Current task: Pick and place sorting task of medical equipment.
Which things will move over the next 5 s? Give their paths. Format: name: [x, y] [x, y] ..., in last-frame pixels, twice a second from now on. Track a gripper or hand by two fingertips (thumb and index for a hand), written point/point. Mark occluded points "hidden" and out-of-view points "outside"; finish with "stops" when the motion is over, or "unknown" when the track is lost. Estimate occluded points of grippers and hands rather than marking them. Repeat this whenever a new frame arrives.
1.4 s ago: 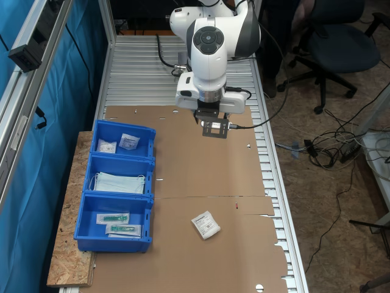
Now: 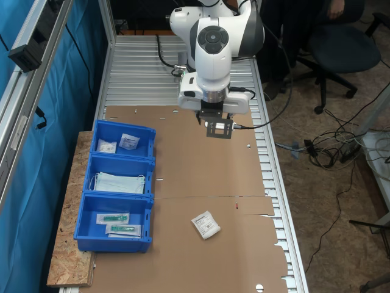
bystander's hand: [328, 15]/[331, 19] [318, 22]/[320, 26] [307, 28]/[308, 33] [286, 27]/[288, 32] [286, 32]/[290, 38] [305, 42]/[308, 48] [299, 38]/[302, 44] [314, 40]/[316, 45] [283, 12]/[284, 16] [321, 12]/[324, 18] [365, 20]/[370, 26]
gripper: [201, 123]/[226, 126] [209, 134]/[234, 136] [203, 160]/[228, 162] [200, 185]/[225, 186] [204, 200]/[227, 200] [203, 211]/[227, 209] [202, 215]/[225, 210] [200, 221]/[221, 214] [196, 226]/[217, 216] [195, 227]/[215, 216] [194, 227]/[213, 216]

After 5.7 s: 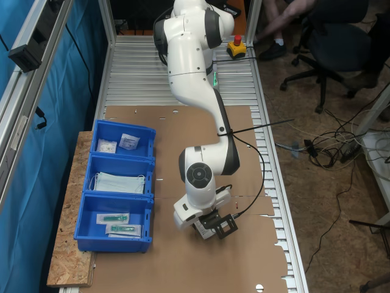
white gauze packet: [206, 225] [206, 225] [206, 225] [206, 225] [206, 225] [206, 225] [208, 225] [207, 225] [200, 218] [184, 190] [167, 158]
gripper: [194, 227]/[213, 216] [195, 228]/[214, 217] [195, 230]/[214, 218] [195, 230]/[214, 219] [195, 230]/[214, 219] [195, 230]/[214, 219] [198, 229]/[212, 220] [203, 225]/[206, 224] [194, 221]/[197, 219] [177, 193]/[180, 192] [165, 152]/[168, 152]

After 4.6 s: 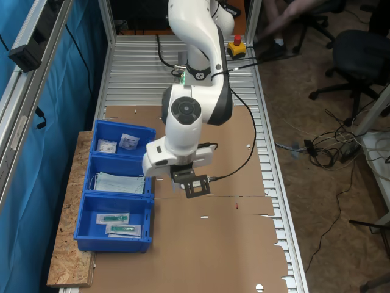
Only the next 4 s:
white gauze packet: [180, 182] [162, 149] [145, 138] [131, 136] [125, 138] [124, 139] [130, 147] [133, 150] [133, 150]
gripper: [172, 179]/[176, 178] [161, 143]/[165, 143] [151, 128]/[154, 128] [135, 135]/[138, 136] [129, 140]/[132, 141] [127, 142]/[130, 143] [123, 141]/[133, 145] [118, 139]/[136, 146] [138, 145]/[162, 149]

